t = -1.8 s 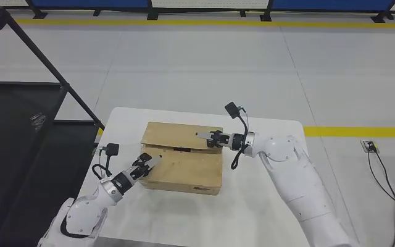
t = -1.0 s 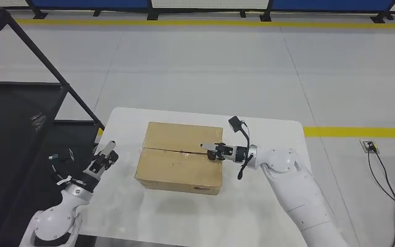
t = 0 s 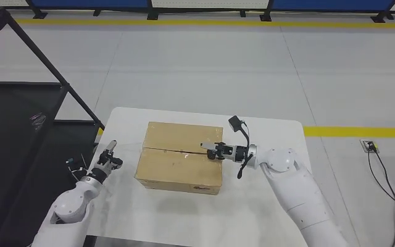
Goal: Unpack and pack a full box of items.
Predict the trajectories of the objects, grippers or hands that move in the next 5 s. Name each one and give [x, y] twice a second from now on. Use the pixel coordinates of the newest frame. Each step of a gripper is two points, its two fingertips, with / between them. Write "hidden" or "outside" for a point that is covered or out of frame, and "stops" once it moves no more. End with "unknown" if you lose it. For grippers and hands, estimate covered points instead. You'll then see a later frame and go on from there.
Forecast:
clear tape strip: [133, 147] [134, 145] [132, 142] [128, 139] [127, 136] [131, 135] [137, 132] [145, 134] [148, 139] [154, 143] [162, 148]
robot's left gripper: [118, 160]/[114, 140] [128, 150]/[117, 128] [118, 136]/[101, 118] [110, 129]/[94, 116] [107, 125]/[92, 113] [115, 122]/[102, 114] [127, 122]/[116, 115] [142, 125]/[135, 118] [152, 128]/[148, 122] [159, 131]/[158, 124] [166, 133]/[166, 128]
robot's right gripper: [202, 144]/[210, 152] [202, 144]/[210, 152] [202, 144]/[210, 152] [202, 144]/[210, 152] [202, 144]/[210, 152] [202, 144]/[210, 152] [202, 144]/[210, 151] [210, 142]/[216, 148] [222, 142]/[225, 146] stops

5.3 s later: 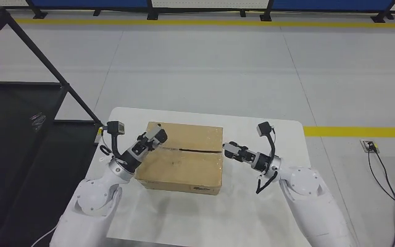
robot's left gripper: [163, 131]/[158, 125] [167, 134]/[162, 127] [182, 131]/[182, 121] [186, 131]/[188, 122] [186, 131]/[187, 122] [186, 130]/[187, 120] [187, 130]/[188, 120] [187, 131]/[187, 121] [180, 129]/[180, 119] [150, 128]/[142, 120] [132, 139]/[111, 125]
robot's right gripper: [224, 145]/[227, 148] [208, 155]/[222, 146] [214, 160]/[230, 152] [188, 165]/[217, 148] [183, 155]/[198, 147] [176, 163]/[206, 146] [176, 160]/[204, 146] [189, 150]/[192, 149] stops

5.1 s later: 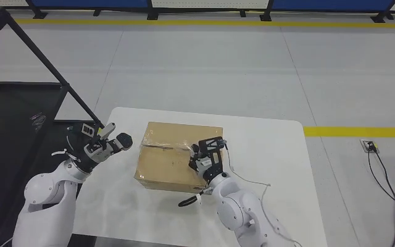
clear tape strip: [169, 145] [169, 145] [169, 145] [169, 145] [169, 146] [171, 147] [173, 148] [176, 148] stops
robot's left gripper: [130, 138]/[111, 124] [135, 140]/[119, 125] [142, 137]/[128, 120] [147, 139]/[135, 122] [148, 141]/[137, 123] [148, 141]/[138, 123] [150, 142]/[139, 124] stops
robot's right gripper: [189, 148]/[189, 147] [189, 147]/[189, 147] [189, 148]/[189, 148] [187, 149]/[188, 149] [184, 148]/[190, 148] [183, 148]/[197, 146] [187, 148]/[202, 147] [192, 145]/[218, 144] [179, 136]/[212, 129] [182, 129]/[219, 120] [182, 141]/[214, 117]

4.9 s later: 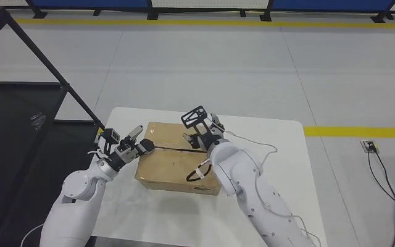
robot's right gripper: [182, 137]/[216, 117] [187, 146]/[214, 119] [191, 144]/[219, 119] [196, 138]/[227, 118] [207, 138]/[240, 121] [212, 141]/[248, 127] [192, 122]/[228, 118] [185, 128]/[218, 122] [175, 133]/[204, 130] [186, 133]/[216, 135] [183, 141]/[211, 145]

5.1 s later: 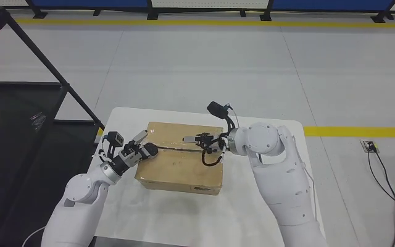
robot's left gripper: [156, 147]/[144, 130] [154, 146]/[142, 129] [134, 139]/[115, 122] [126, 144]/[105, 127] [125, 146]/[105, 129] [127, 145]/[107, 128] [130, 144]/[111, 127] [132, 145]/[113, 127] [132, 145]/[114, 128] [132, 148]/[115, 130] [134, 157]/[121, 140]
robot's right gripper: [183, 139]/[209, 146] [184, 140]/[206, 151] [181, 139]/[200, 150] [168, 137]/[185, 150] [156, 133]/[174, 145] [161, 137]/[181, 148] [183, 139]/[203, 150] [205, 137]/[219, 151] [213, 138]/[226, 153] [214, 138]/[226, 153] [230, 127]/[237, 144]

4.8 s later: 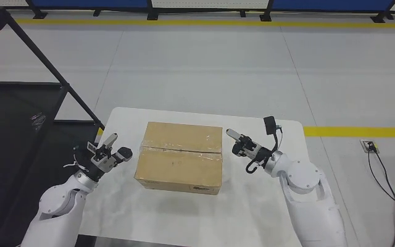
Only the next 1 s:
robot's left gripper: [130, 151]/[114, 133] [141, 159]/[129, 141] [124, 149]/[106, 131]
robot's right gripper: [227, 130]/[235, 146] [232, 125]/[237, 142] [234, 125]/[238, 142]

